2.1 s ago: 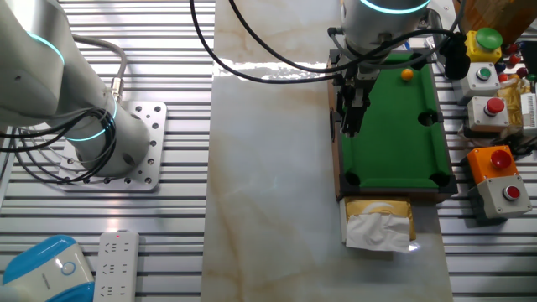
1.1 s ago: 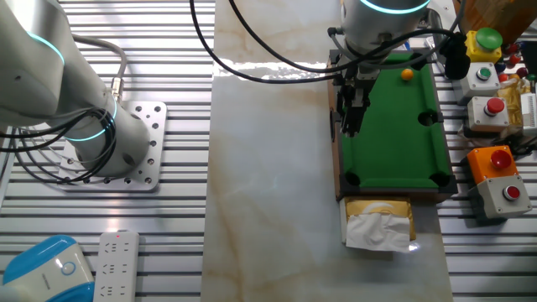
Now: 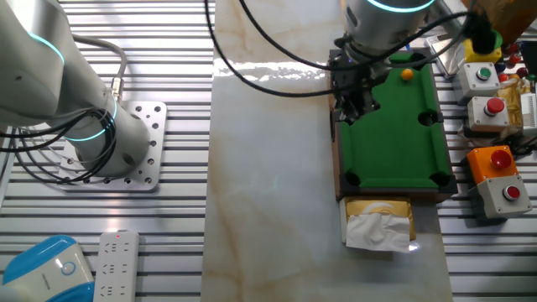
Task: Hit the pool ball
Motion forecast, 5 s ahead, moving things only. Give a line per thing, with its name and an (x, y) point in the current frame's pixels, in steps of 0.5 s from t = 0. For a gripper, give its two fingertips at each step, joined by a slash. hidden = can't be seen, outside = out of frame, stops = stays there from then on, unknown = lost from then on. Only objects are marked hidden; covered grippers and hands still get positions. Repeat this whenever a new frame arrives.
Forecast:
gripper: (339, 105)/(347, 118) (343, 112)/(343, 112) (343, 112)/(343, 112) (343, 111)/(343, 111) (343, 111)/(343, 111) (357, 102)/(357, 102) (368, 90)/(368, 90) (378, 82)/(378, 82) (382, 78)/(382, 78) stops

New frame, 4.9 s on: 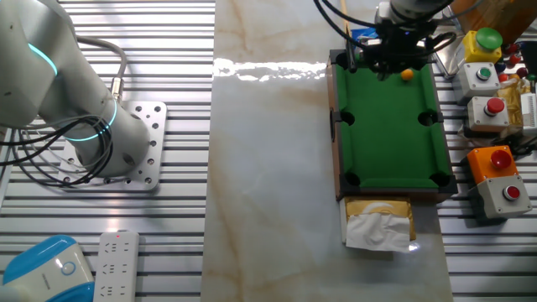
gripper: (383, 76)/(383, 76) (384, 76)/(384, 76) (384, 76)/(384, 76) (384, 76)/(384, 76) (385, 75)/(385, 75) (381, 70)/(381, 70) (364, 60)/(364, 60) (359, 55)/(364, 55) (345, 53)/(368, 52) (342, 53)/(368, 54) (340, 58)/(365, 59)

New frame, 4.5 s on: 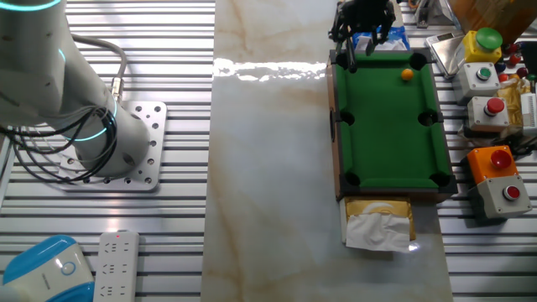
wooden cue stick with black handle: (346, 20) (346, 20) (346, 20) (345, 20) (344, 21) (342, 21) (341, 23) (349, 34) (371, 57) (379, 61) (384, 61)
gripper: (342, 53)/(368, 54) (340, 58)/(365, 59) (340, 61)/(365, 63) (339, 61)/(364, 63) (339, 63)/(359, 65) (345, 65)/(352, 65) (344, 69)/(351, 69) (362, 86)/(370, 86) (382, 114)/(390, 114) stops

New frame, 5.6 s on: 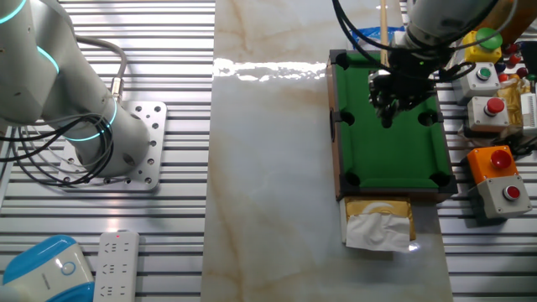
wooden cue stick with black handle: (385, 61) (384, 61) (386, 62) (385, 62) (385, 62) (386, 62) (388, 62) (386, 66) (384, 70) (392, 95) (399, 118)
gripper: (383, 114)/(391, 114) (382, 113)/(390, 114) (382, 113)/(390, 114) (381, 113)/(390, 114) (382, 113)/(390, 114) (382, 113)/(391, 114) (382, 113)/(390, 114) (382, 113)/(391, 114) (379, 121)/(387, 122) (390, 150)/(399, 151) (398, 187)/(407, 188)

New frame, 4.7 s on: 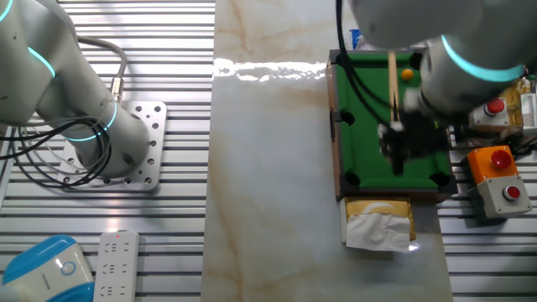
wooden cue stick with black handle: (394, 102) (402, 128) (410, 147) (404, 155) (396, 156) (396, 157) (395, 157) (395, 154) (397, 140) (399, 121) (399, 122)
gripper: (395, 168)/(403, 169) (399, 194)/(408, 195) (400, 207)/(409, 209) (394, 216)/(403, 219) (382, 220)/(390, 222) (381, 220)/(390, 222) (383, 219)/(391, 222) (382, 218)/(390, 221) (380, 198)/(388, 201) (378, 180)/(386, 183) (378, 180)/(386, 183)

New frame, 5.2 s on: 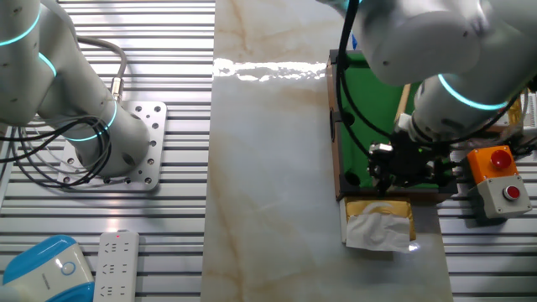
wooden cue stick with black handle: (399, 123) (397, 148) (395, 167) (392, 180) (388, 168) (385, 142) (382, 132) (379, 122) (378, 118) stops
gripper: (379, 185)/(387, 188) (384, 220)/(392, 223) (382, 245)/(391, 247) (383, 244)/(392, 246) (384, 225)/(393, 225) (384, 198)/(392, 199) (379, 177)/(388, 177) stops

